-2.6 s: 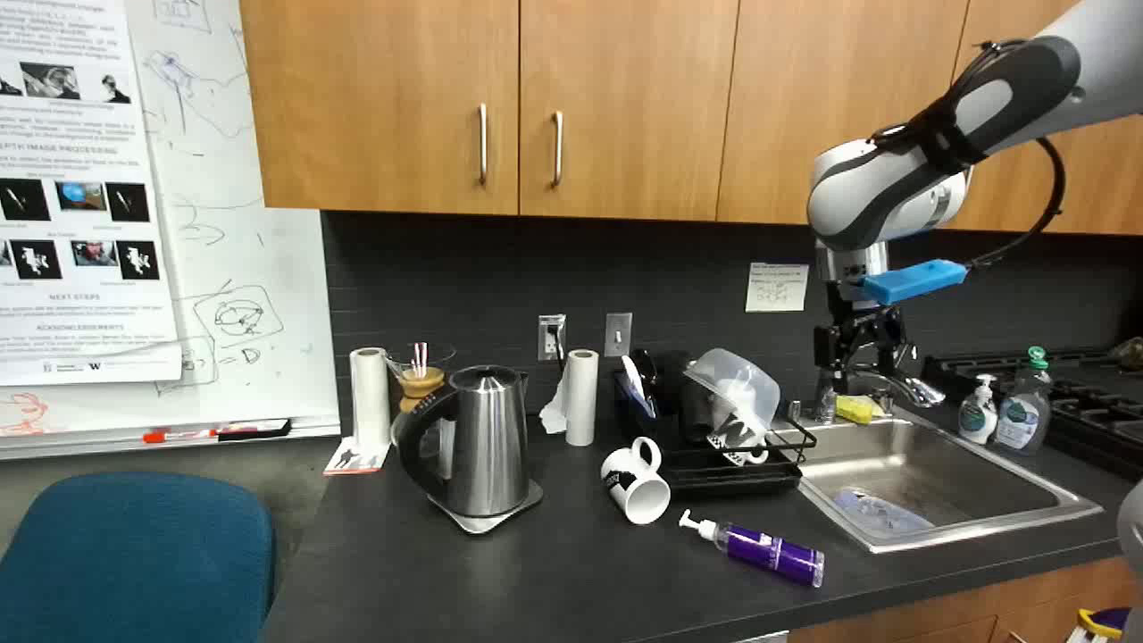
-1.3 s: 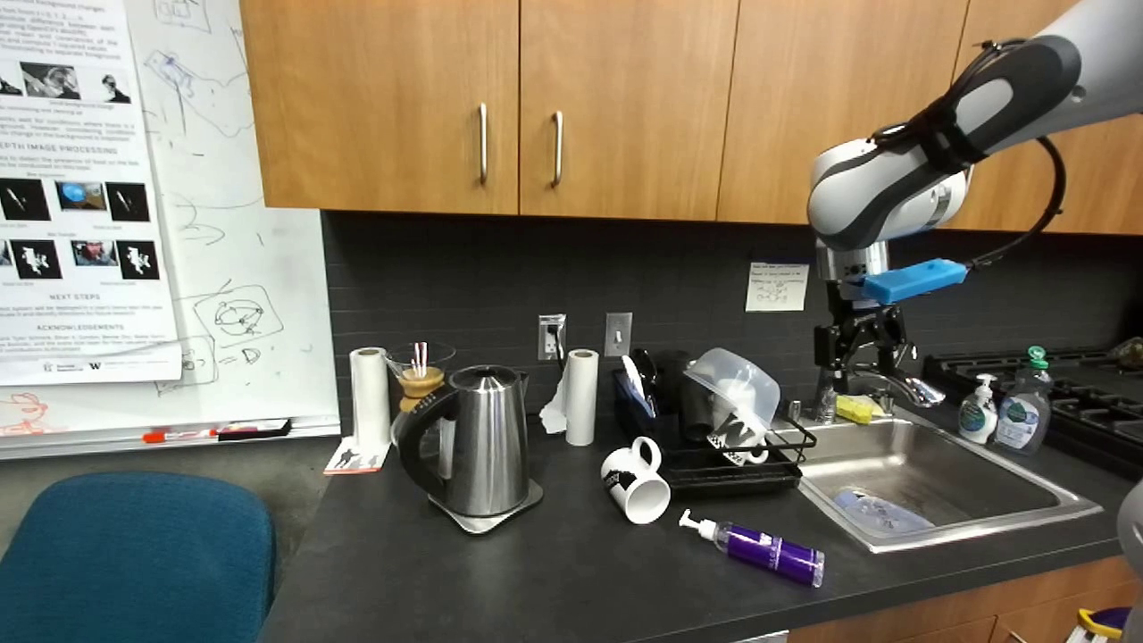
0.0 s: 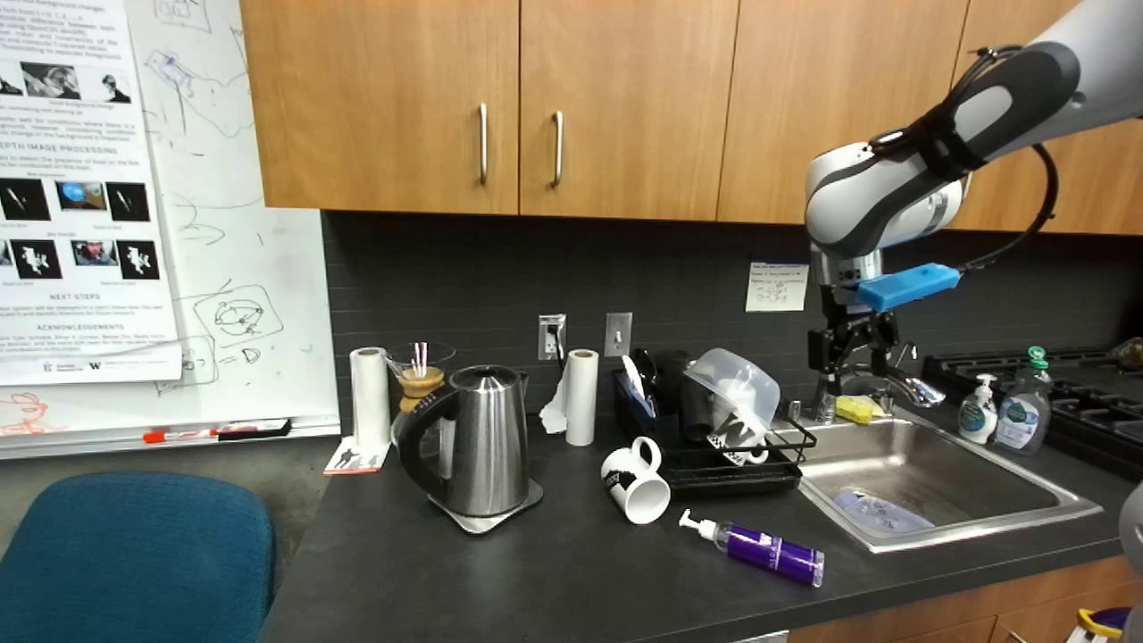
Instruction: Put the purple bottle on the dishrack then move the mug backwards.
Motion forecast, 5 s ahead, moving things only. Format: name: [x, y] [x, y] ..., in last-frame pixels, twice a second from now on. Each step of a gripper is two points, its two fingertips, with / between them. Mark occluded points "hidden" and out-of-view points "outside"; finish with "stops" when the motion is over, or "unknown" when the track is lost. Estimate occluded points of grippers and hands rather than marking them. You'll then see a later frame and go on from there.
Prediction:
gripper: [879, 378]/[837, 396] [873, 415]/[833, 433] [831, 427]/[801, 449] [799, 438]/[780, 465] [789, 458]/[774, 488] [767, 474]/[742, 499] [762, 518]/[734, 542] [785, 514]/[755, 536] [797, 484]/[781, 495] [799, 481]/[773, 499] [782, 487]/[757, 510]

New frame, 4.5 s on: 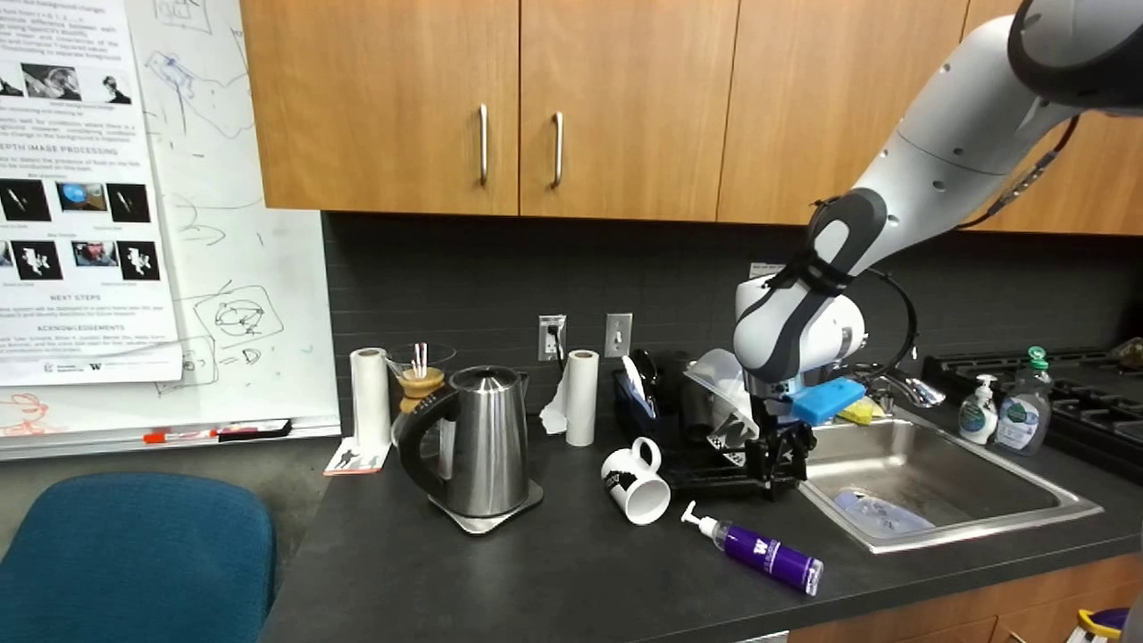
gripper: [800, 481]/[772, 500] [780, 487]/[756, 510] [775, 501]/[754, 526] [774, 525]/[753, 552] [760, 515]/[736, 540] [757, 507]/[741, 520] [768, 500]/[747, 517] [797, 479]/[764, 502] [796, 503]/[763, 526] [784, 523]/[750, 546] [770, 522]/[739, 542]

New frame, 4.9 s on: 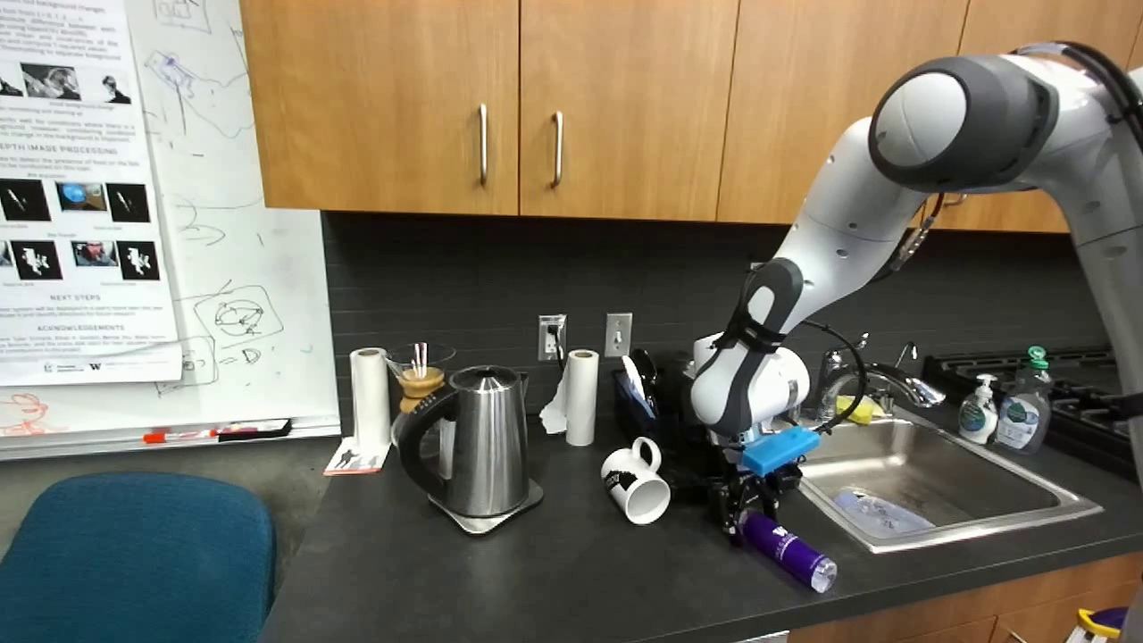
purple pump bottle: [780, 545] [783, 542] [821, 518] [844, 481] [861, 489] [878, 498] [904, 517] [897, 484] [875, 448] [823, 420] [779, 416]
gripper: [773, 524]/[740, 545] [767, 525]/[748, 537] [807, 502]/[788, 515] [823, 470]/[806, 484] [827, 466]/[811, 482] [850, 487]/[833, 503] [881, 521]/[865, 539] [871, 478]/[854, 495] [850, 440]/[833, 456] [800, 409]/[784, 426] [763, 403]/[746, 419]

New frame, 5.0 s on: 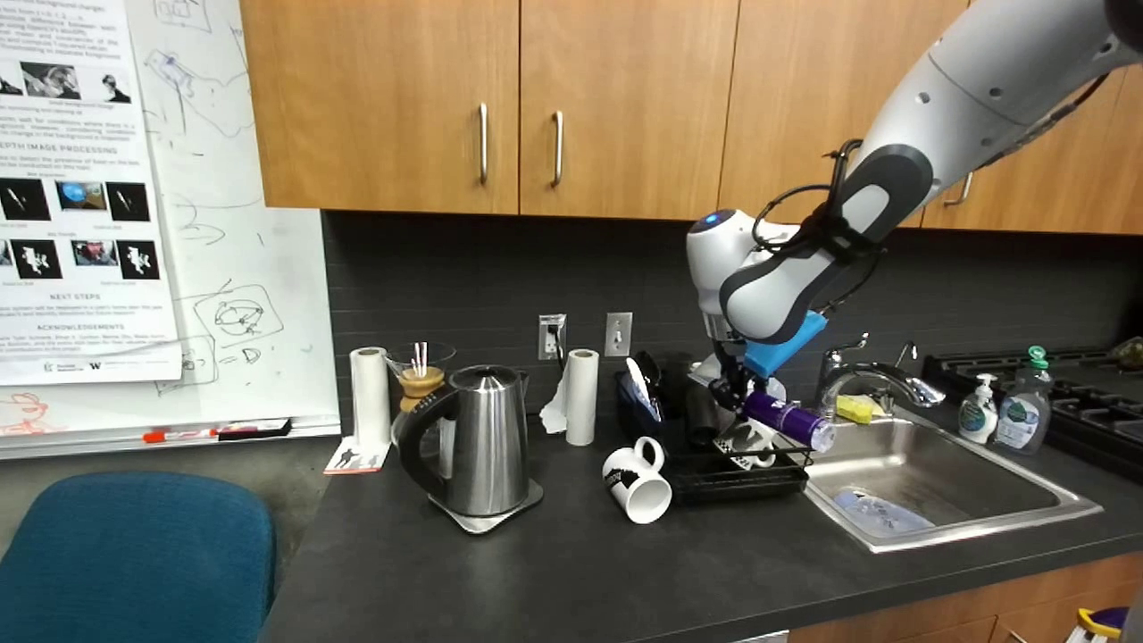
purple pump bottle: [779, 416] [748, 408] [718, 368] [696, 447] stops
gripper: [763, 403]/[746, 419] [737, 397]/[719, 411] [713, 359]/[696, 373] [707, 348]/[679, 374] [716, 348]/[687, 375] [756, 376]/[725, 405] [791, 415]/[757, 445] [800, 432]/[766, 463] [772, 453]/[746, 488] [740, 458]/[723, 496] [701, 453]/[692, 494]

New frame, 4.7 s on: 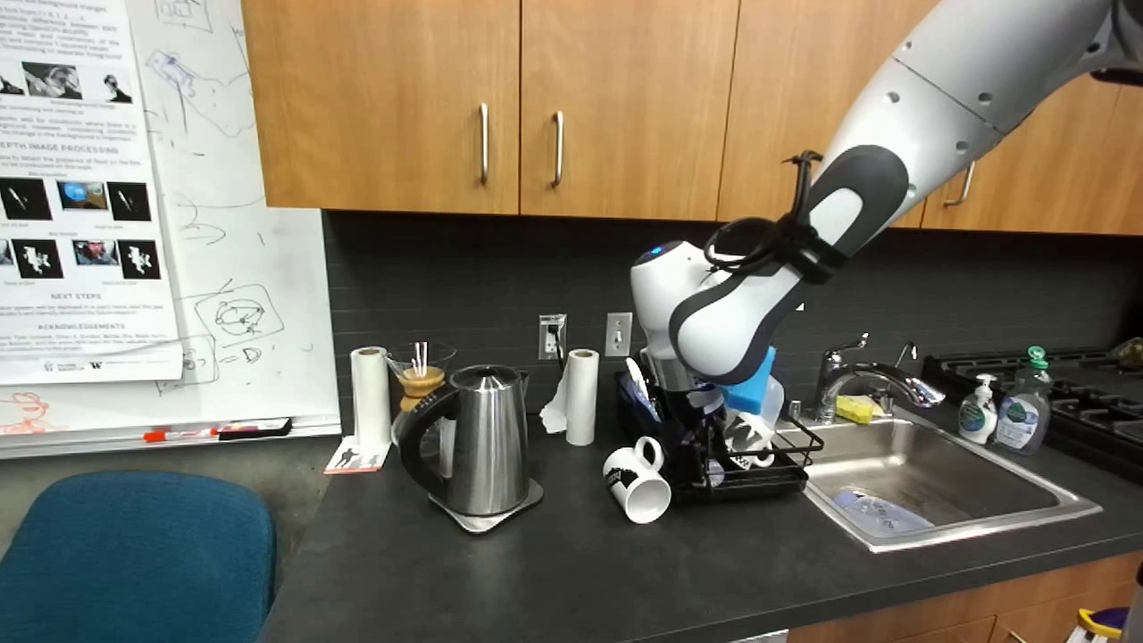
gripper: [720, 455]/[707, 494] [685, 451]/[682, 492] [661, 451]/[671, 494] [647, 446]/[657, 487] [656, 452]/[658, 492] [661, 464]/[658, 505] [655, 454]/[651, 495] [650, 431]/[648, 471] [649, 433]/[648, 473] [647, 437]/[647, 478] [624, 449]/[626, 491]

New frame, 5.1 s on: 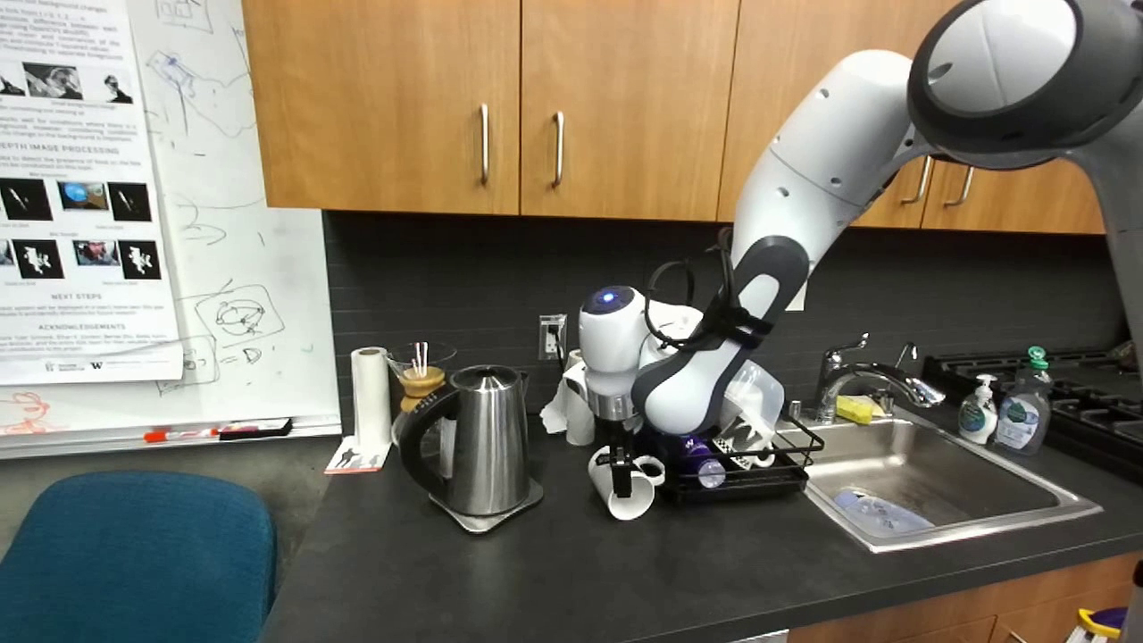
white mug with black print: [623, 482] [623, 482] [623, 480] [618, 474] [614, 470] [614, 470] [614, 470] [614, 470] [607, 465] [603, 459] [602, 457]
gripper: [623, 451]/[625, 493] [629, 451]/[630, 492] [632, 458]/[632, 482] [629, 462]/[629, 466] [629, 462]/[629, 462] [643, 477]/[643, 478] [642, 490]/[642, 491] [630, 478]/[630, 478] [620, 473]/[620, 473] [603, 461]/[603, 461] [605, 456]/[605, 456]

